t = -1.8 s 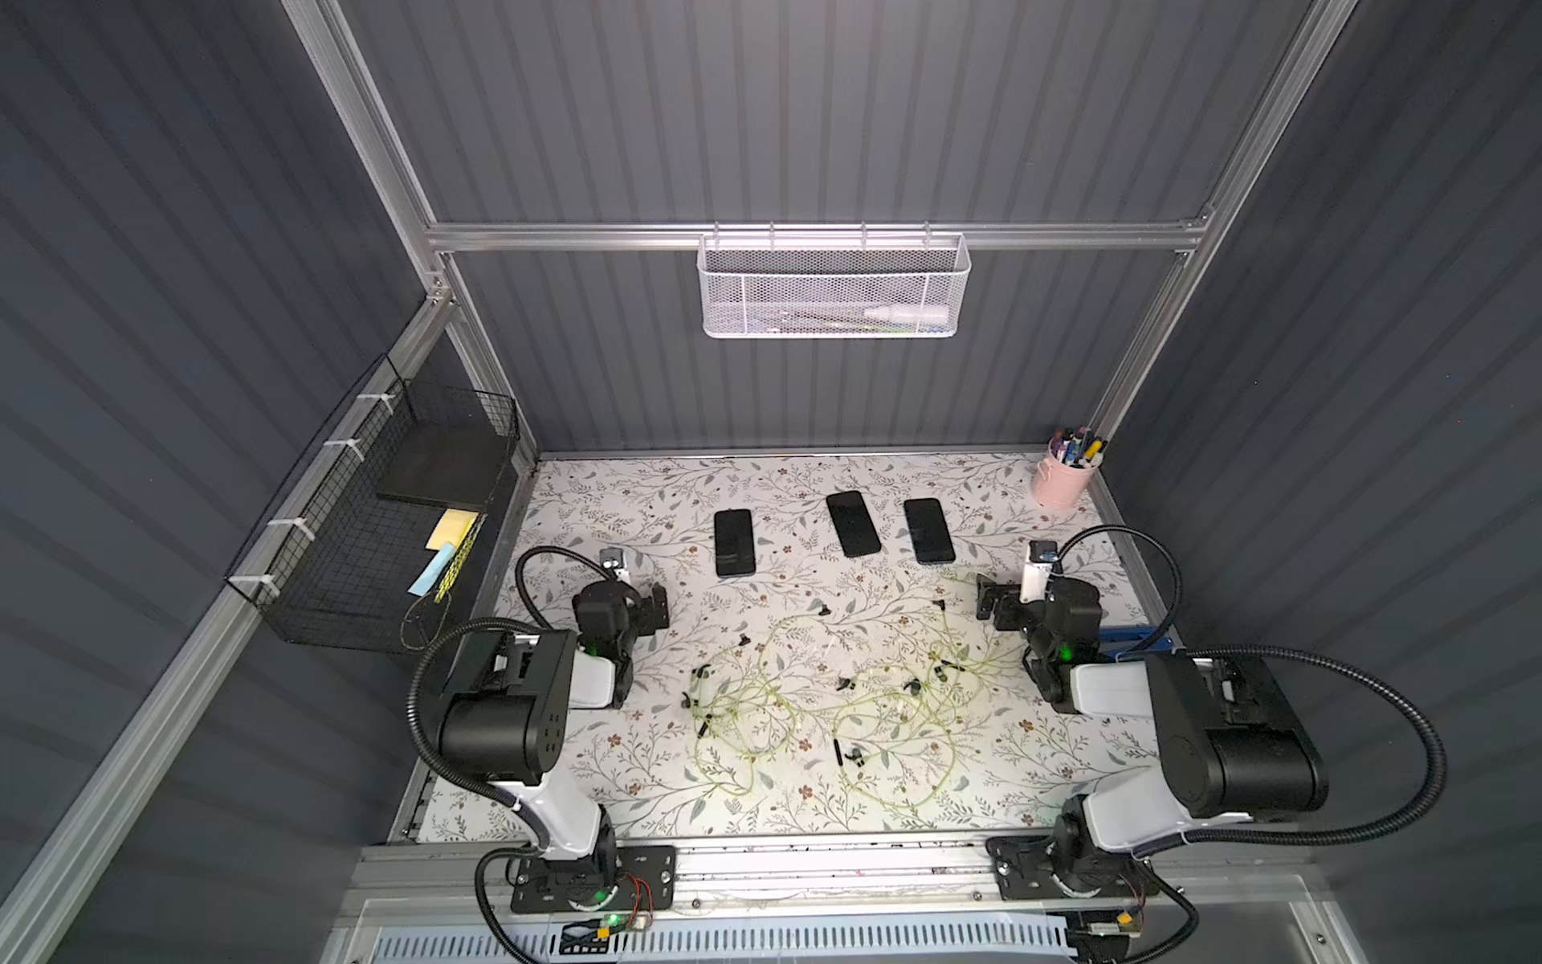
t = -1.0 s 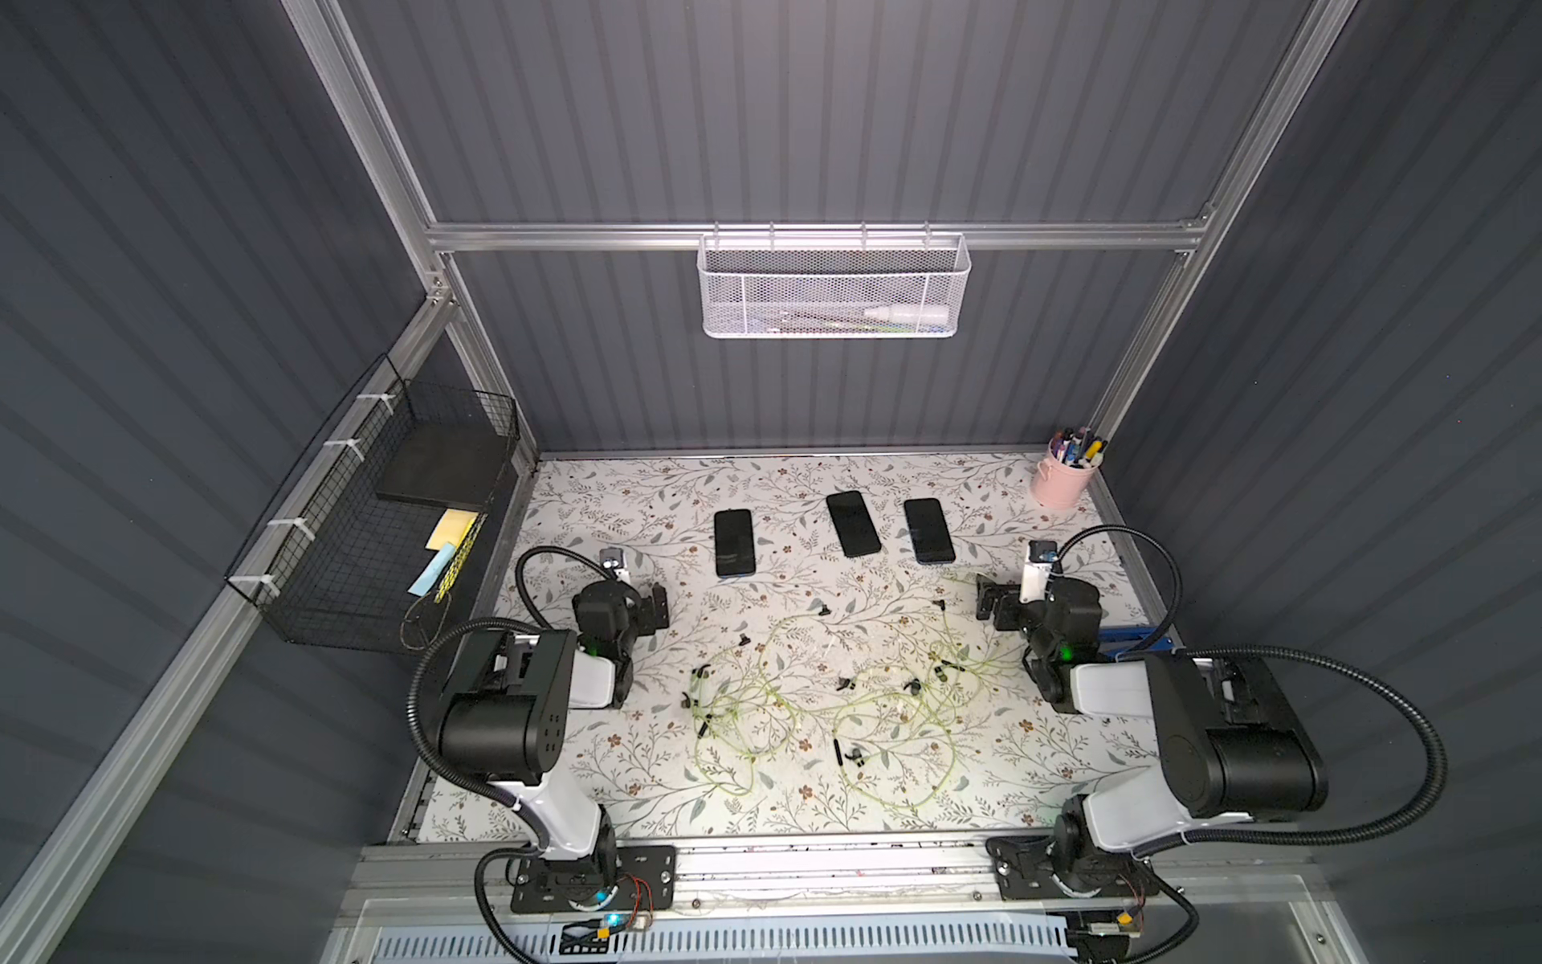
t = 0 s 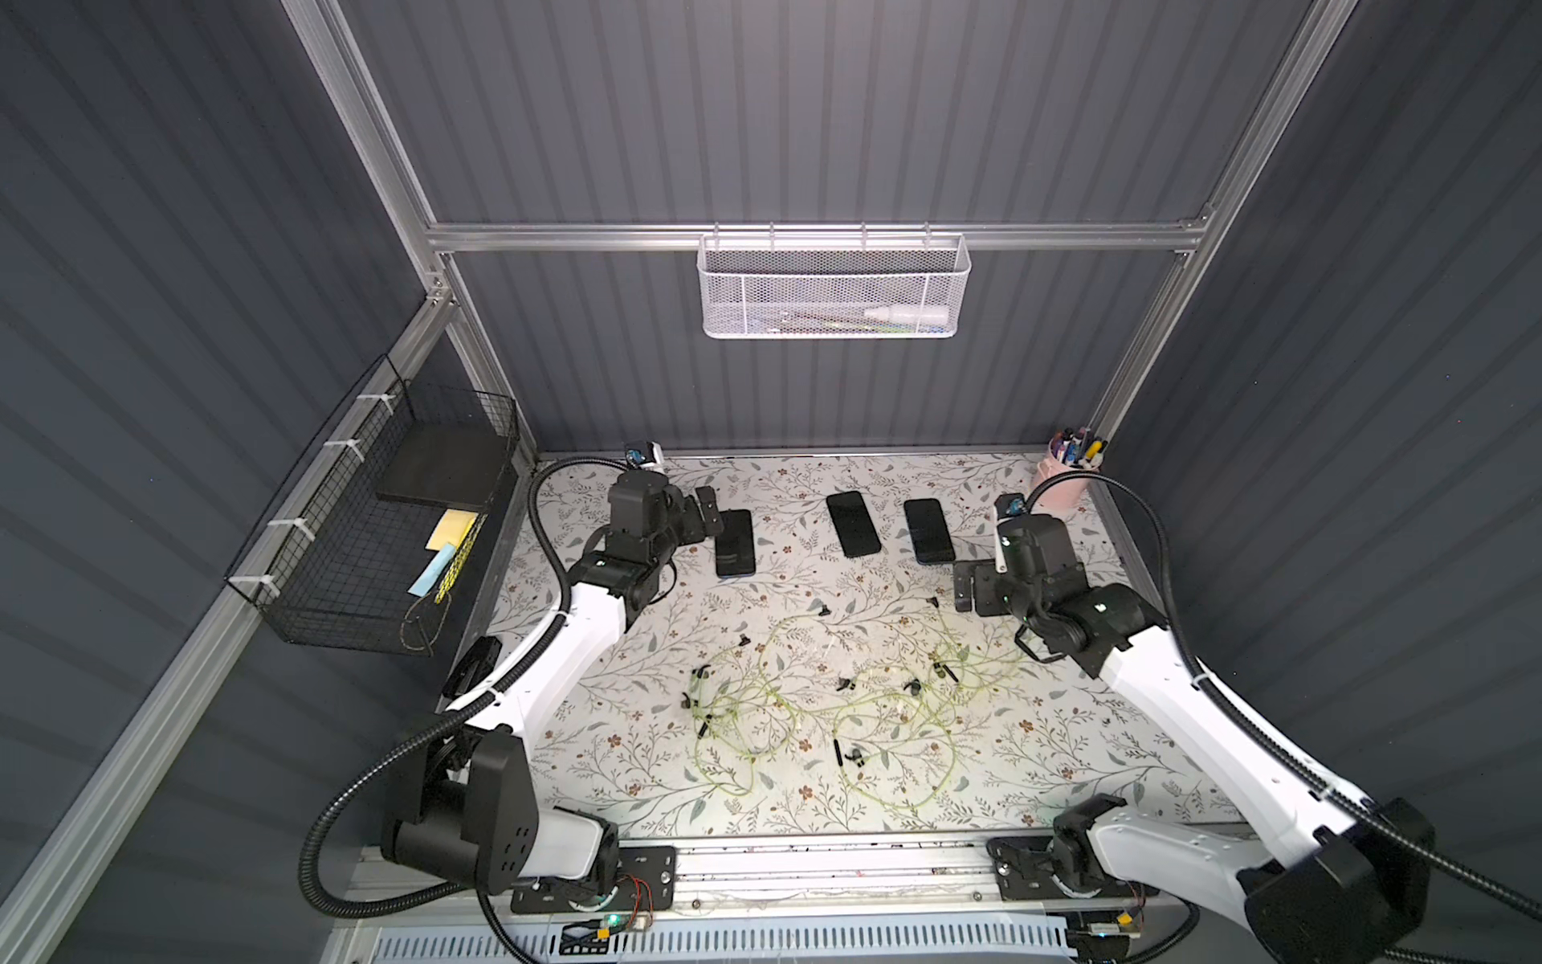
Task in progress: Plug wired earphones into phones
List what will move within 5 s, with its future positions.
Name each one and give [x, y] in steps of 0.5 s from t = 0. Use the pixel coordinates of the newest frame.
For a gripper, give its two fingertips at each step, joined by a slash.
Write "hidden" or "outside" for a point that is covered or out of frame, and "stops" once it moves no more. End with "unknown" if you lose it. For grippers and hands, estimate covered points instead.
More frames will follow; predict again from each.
robot's left gripper: [652, 505]/[710, 492] [732, 565]/[777, 547] [741, 564]/[783, 544] [745, 567]/[786, 546] [765, 577]/[804, 556] [817, 581]/[850, 562] [846, 591]/[860, 581] [852, 599]/[862, 593] [856, 611]/[866, 604] [862, 609]/[863, 608] [880, 599]/[881, 599]
robot's right gripper: [962, 570]/[1028, 564] [927, 624]/[953, 620] [938, 624]/[951, 622] [938, 618]/[947, 616] [943, 615]/[944, 615] [935, 618]/[935, 618] [896, 626]/[897, 626] [873, 632]/[874, 632] [869, 628]/[869, 628] [867, 629]/[868, 629] [876, 608]/[894, 613]

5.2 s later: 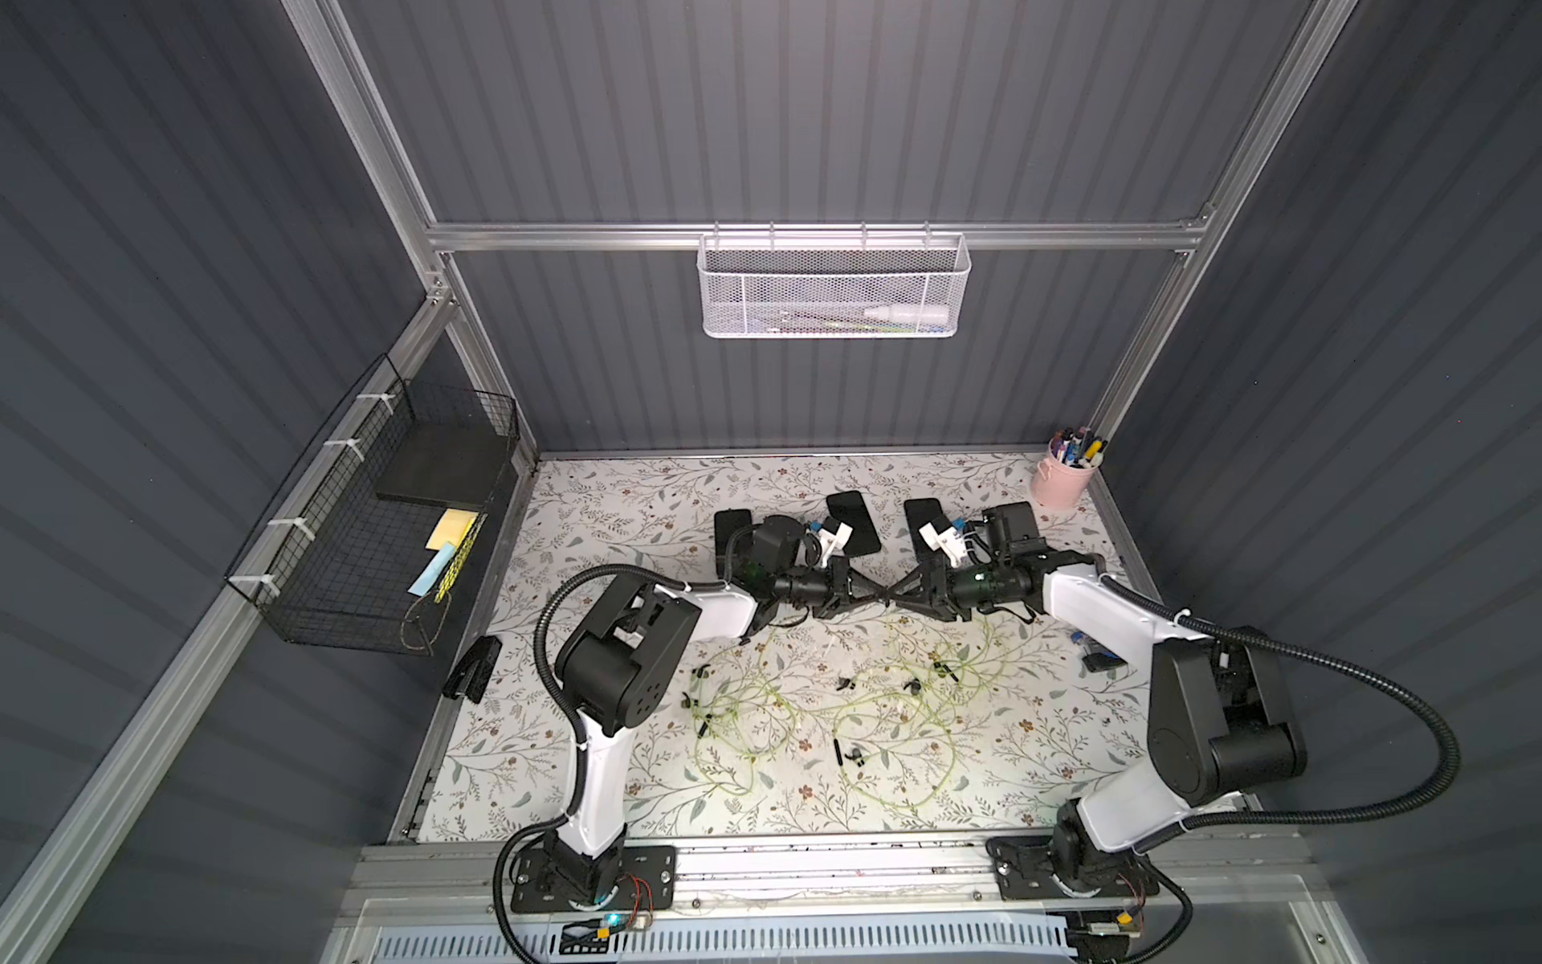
robot's left gripper: [883, 592]/[884, 591] [889, 576]/[889, 575] [890, 572]/[890, 571] [889, 574]/[889, 573] [889, 572]/[889, 572] [886, 583]/[890, 573] [826, 565]/[833, 556] [804, 578]/[817, 571] [800, 584]/[813, 577] [799, 586]/[813, 580] [831, 599]/[845, 590]

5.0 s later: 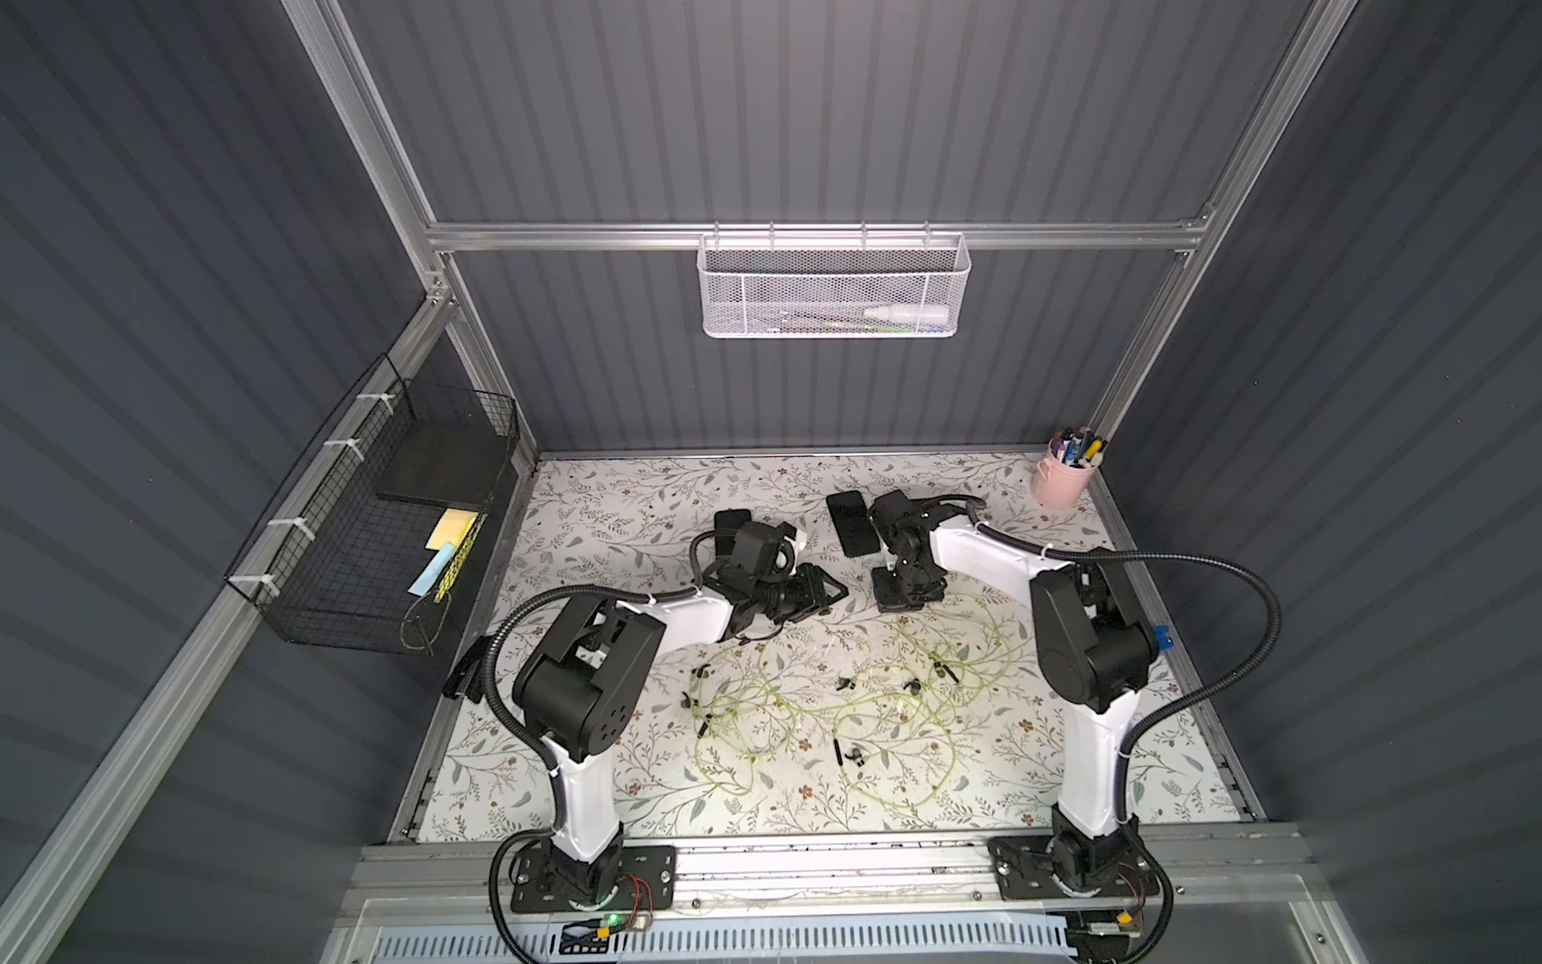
robot's left gripper: [831, 599]/[845, 590] [844, 600]/[855, 592] [857, 612]/[865, 605] [858, 613]/[863, 608] [860, 612]/[861, 612] [879, 599]/[879, 598] [886, 582]/[886, 581] stops
robot's right gripper: [893, 602]/[893, 602] [886, 620]/[887, 620] [874, 626]/[874, 626] [867, 628]/[867, 628] [856, 630]/[875, 627] [886, 598]/[895, 606] [898, 579]/[902, 587] [892, 576]/[893, 581] stops

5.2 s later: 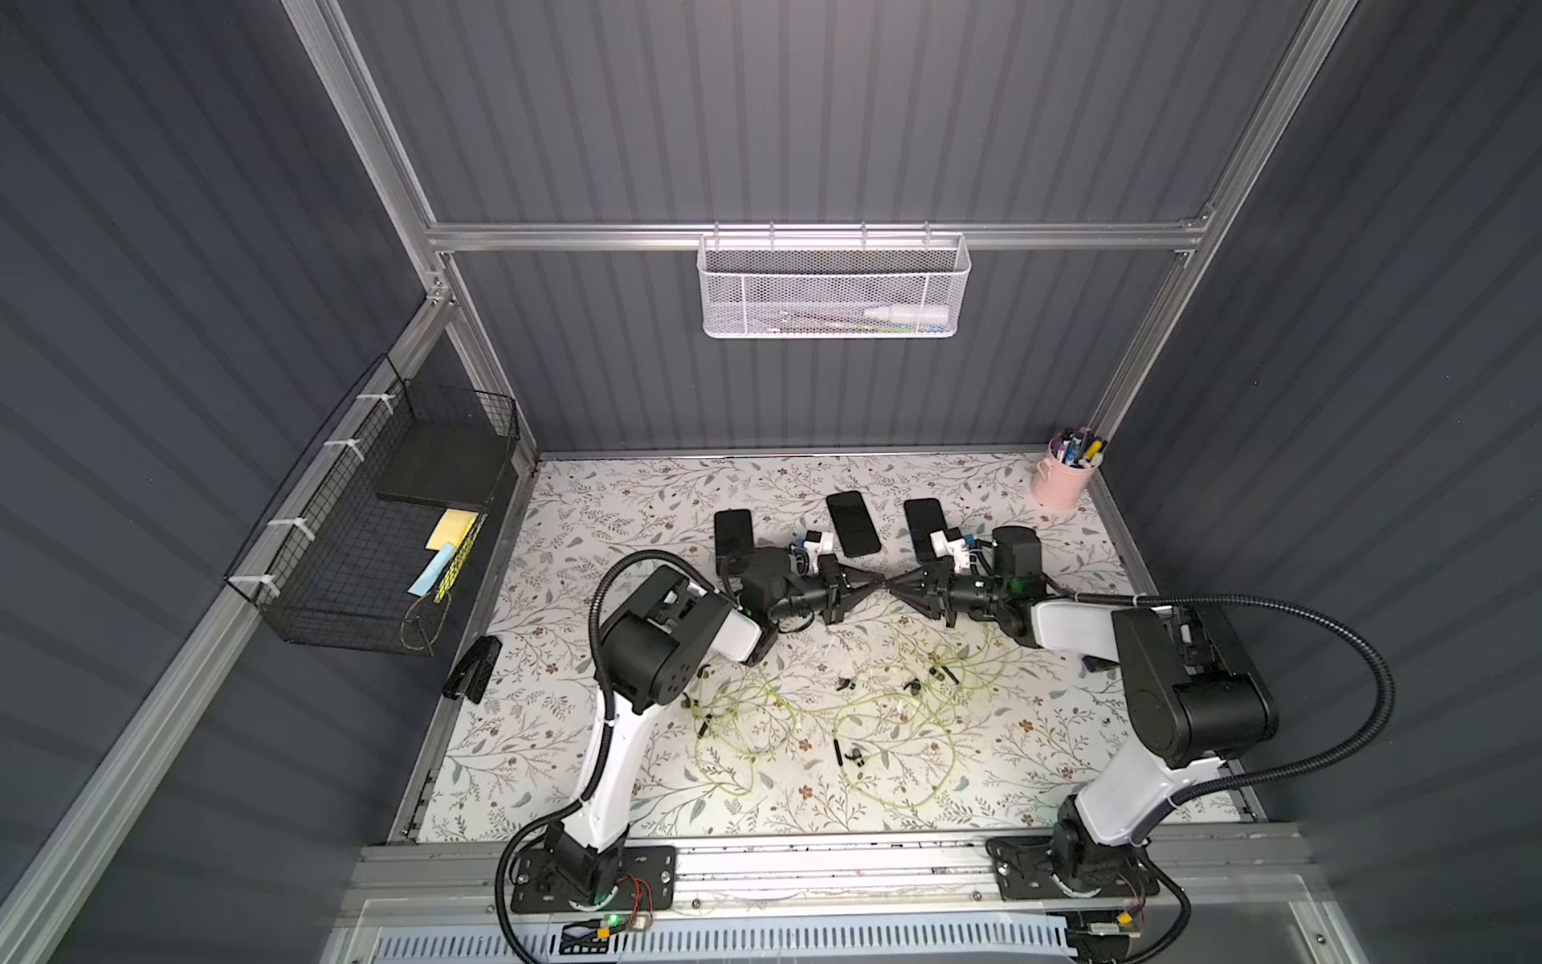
robot's left gripper: [884, 580]/[885, 579] [885, 581]/[885, 580] [885, 580]/[885, 579] [885, 581]/[886, 575] [827, 561]/[844, 537] [736, 495]/[784, 491] [711, 534]/[760, 537] [713, 549]/[757, 548] [717, 564]/[756, 567] [717, 558]/[761, 562] [722, 572]/[761, 570]
robot's right gripper: [888, 583]/[890, 588] [888, 581]/[890, 585] [889, 581]/[890, 584] [890, 580]/[890, 581] [912, 578]/[914, 580] [925, 614]/[926, 615] [929, 625]/[931, 626] [930, 626]/[931, 627] [931, 631]/[933, 632] [932, 633]/[933, 634] [904, 626]/[905, 627]

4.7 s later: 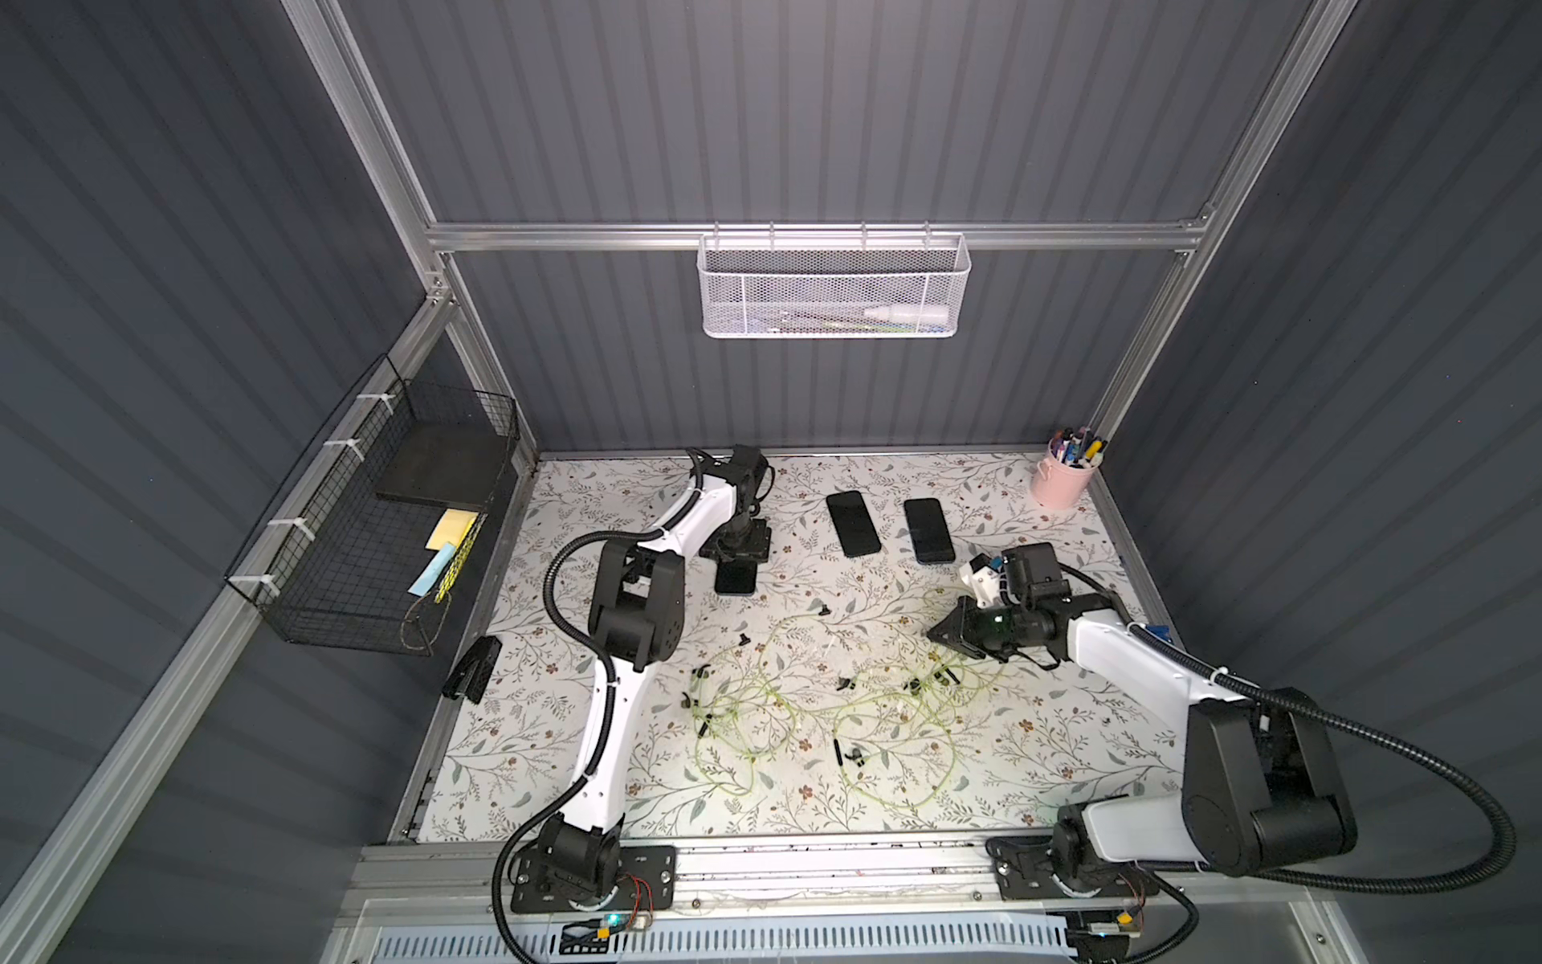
green wired earphones: [942, 670] [932, 670] [923, 665] [913, 659] [906, 655] stops
robot's left gripper: [720, 559]/[758, 562] [728, 573]/[765, 563] [748, 576]/[767, 541] stops
robot's right gripper: [931, 631]/[933, 632] [871, 629]/[872, 629] [833, 619]/[834, 619] [821, 596]/[823, 595] [810, 575]/[812, 574] [798, 567]/[800, 566] stops

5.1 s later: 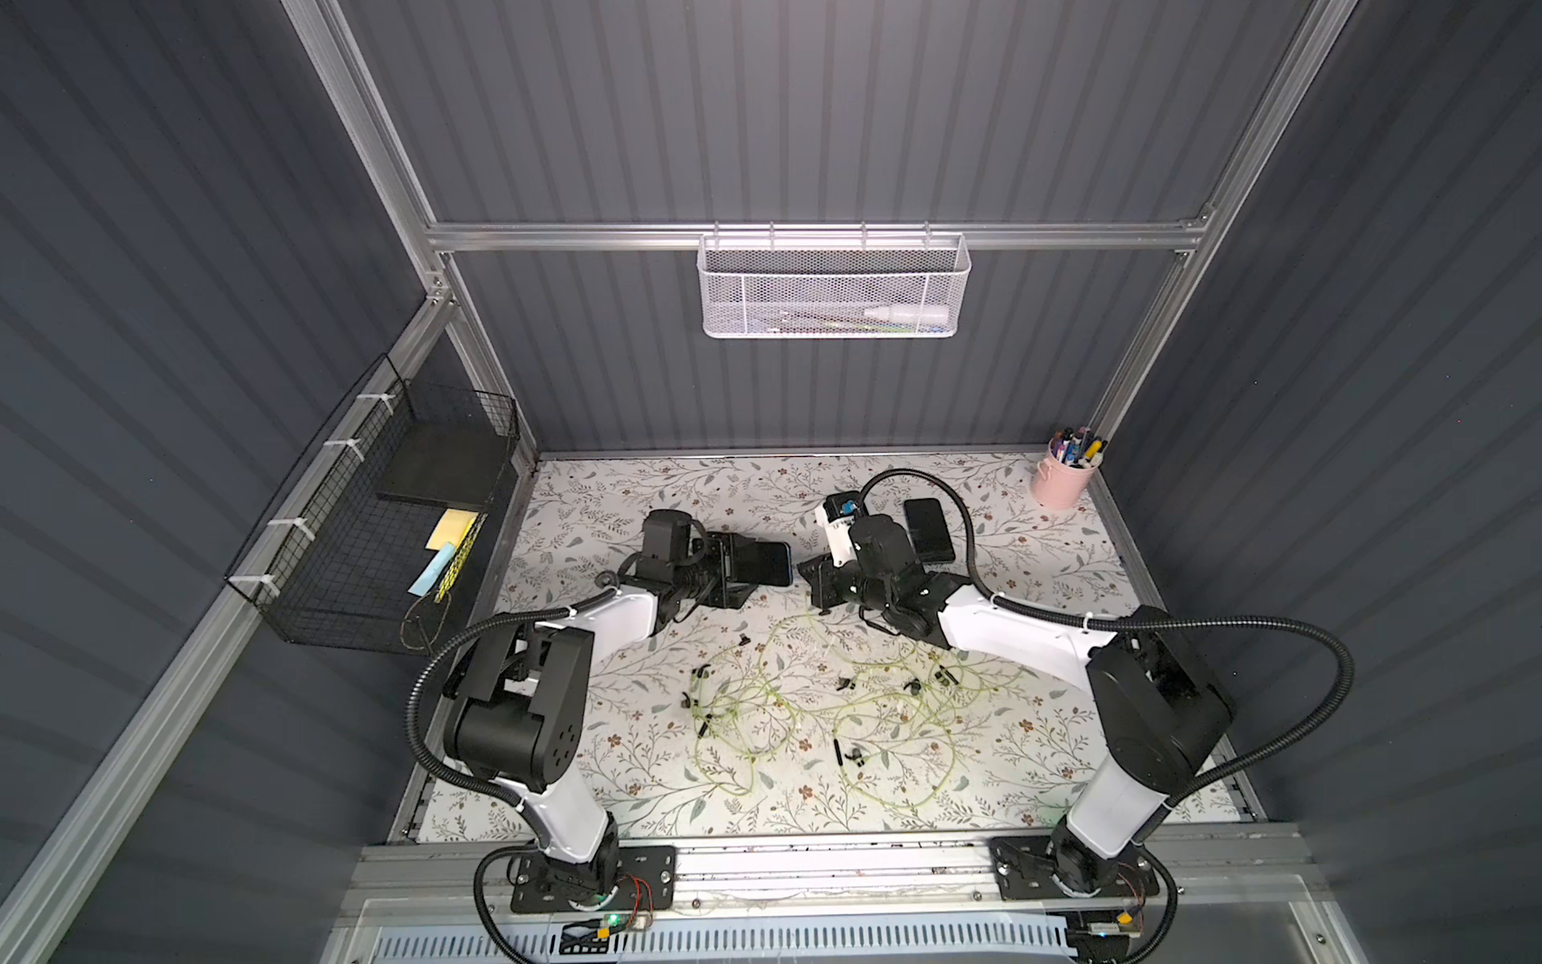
robot's right gripper: [800, 565]/[802, 564] [799, 564]/[801, 564] [799, 562]/[801, 561] [799, 563]/[801, 562] [805, 569]/[807, 568] [802, 566]/[804, 565] [800, 570]/[802, 570] [799, 566]/[801, 565] [798, 564]/[800, 563] [792, 563]/[794, 563] [811, 576]/[845, 567]

